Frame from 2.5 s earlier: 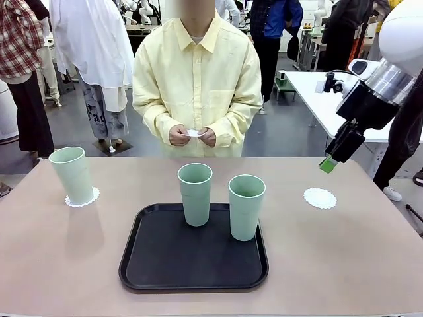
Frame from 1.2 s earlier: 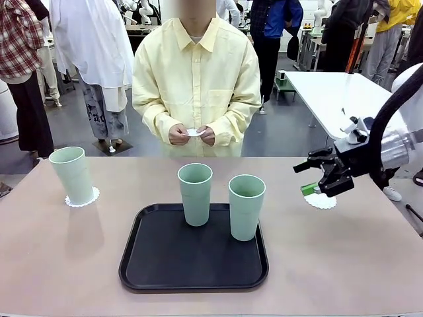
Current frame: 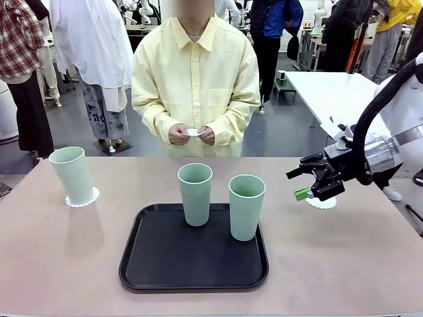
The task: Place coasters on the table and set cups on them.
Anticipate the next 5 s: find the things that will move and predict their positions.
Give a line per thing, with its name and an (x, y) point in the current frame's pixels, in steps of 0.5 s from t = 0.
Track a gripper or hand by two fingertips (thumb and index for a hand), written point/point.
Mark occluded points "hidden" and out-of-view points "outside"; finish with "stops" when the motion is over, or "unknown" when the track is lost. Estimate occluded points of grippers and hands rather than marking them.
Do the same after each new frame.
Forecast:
light green cup: (246, 207) (246, 207) (246, 207) (246, 207) (246, 207) (245, 208) (242, 208) (240, 208) (239, 209) (238, 207) (240, 197)
robot's right gripper: (288, 177)/(295, 196) (273, 179)/(280, 200) (263, 185)/(271, 205) (255, 192)/(264, 212) (251, 196)/(261, 217) (245, 200)/(256, 221) (239, 203)/(251, 223) (234, 205)/(246, 226) (231, 205)/(244, 226) (229, 213)/(234, 220) (232, 197)/(240, 214)

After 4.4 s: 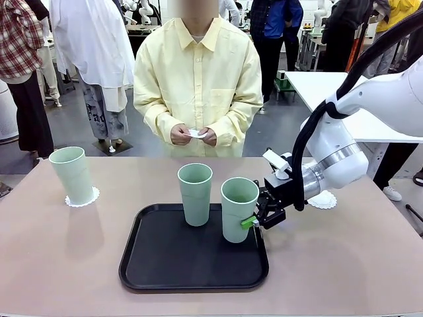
light green cup: (238, 209) (240, 199) (250, 164) (257, 138) (287, 135) (336, 132) (362, 130) (358, 137) (355, 144) (350, 152) (343, 158)
robot's right gripper: (229, 214)/(232, 219) (230, 202)/(238, 219) (249, 160)/(251, 173) (251, 133)/(252, 146) (259, 133)/(262, 146) (333, 132)/(341, 144) (353, 125)/(361, 136) (352, 125)/(360, 136) (347, 134)/(356, 147) (339, 150)/(349, 165) (334, 153)/(342, 167)

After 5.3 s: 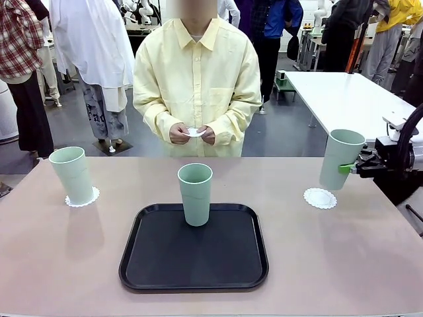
light green cup: (340, 159) (334, 166) (329, 173) (327, 175) (328, 177) stops
robot's right gripper: (332, 155)/(339, 168) (328, 164)/(334, 176) (321, 169)/(328, 180) (320, 172)/(326, 183) (321, 172)/(329, 185) (322, 176)/(331, 188) (328, 181)/(337, 194) (343, 184)/(351, 195) (384, 152)/(379, 160) (384, 146)/(370, 152) (381, 144)/(366, 149)

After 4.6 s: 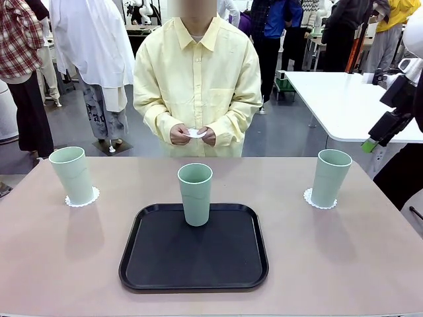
hand on the left: (189, 133)/(191, 137) (189, 134)/(191, 138) (188, 134)/(190, 138) (188, 134)/(190, 138) (188, 134)/(190, 138) (189, 134)/(191, 138) (189, 134)/(191, 138) (191, 133)/(193, 137) (195, 125)/(198, 133) (200, 118)/(204, 128) (195, 122)/(198, 130)
hand on the right: (198, 133)/(200, 137) (197, 133)/(200, 138) (197, 133)/(200, 138) (197, 133)/(200, 138) (197, 133)/(200, 138) (197, 134)/(200, 138) (197, 134)/(200, 138) (199, 138)/(201, 142) (203, 156)/(205, 161) (208, 174)/(210, 180) outside
robot's right gripper: (380, 145)/(366, 150) (382, 144)/(367, 149) (381, 144)/(366, 149) (382, 145)/(367, 150) (418, 154)/(400, 145) (422, 148)/outside (420, 167)/outside outside stops

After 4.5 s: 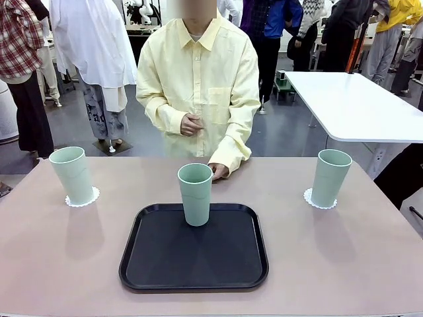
hand on the left: (200, 118)/(204, 128) (195, 122)/(198, 130) (191, 126)/(192, 132) (187, 130)/(187, 134) (189, 132)/(188, 136) (190, 137)/(190, 142) outside outside outside outside outside
robot's right gripper: outside outside outside outside outside (403, 130)/(414, 117) (314, 154)/(315, 167) (281, 157)/(274, 175) (280, 154)/(273, 172) (279, 154)/(273, 172) (257, 165)/(255, 181)

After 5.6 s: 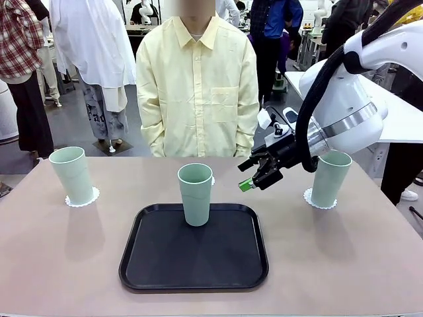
robot's right gripper: (240, 170)/(241, 188) (241, 170)/(241, 188) (232, 171)/(234, 190) (225, 173)/(227, 192) (217, 180)/(218, 200) (215, 186)/(214, 205) (212, 190)/(211, 209) (206, 190)/(206, 209) (197, 194)/(196, 213) (187, 202)/(187, 207) (188, 197)/(187, 207)

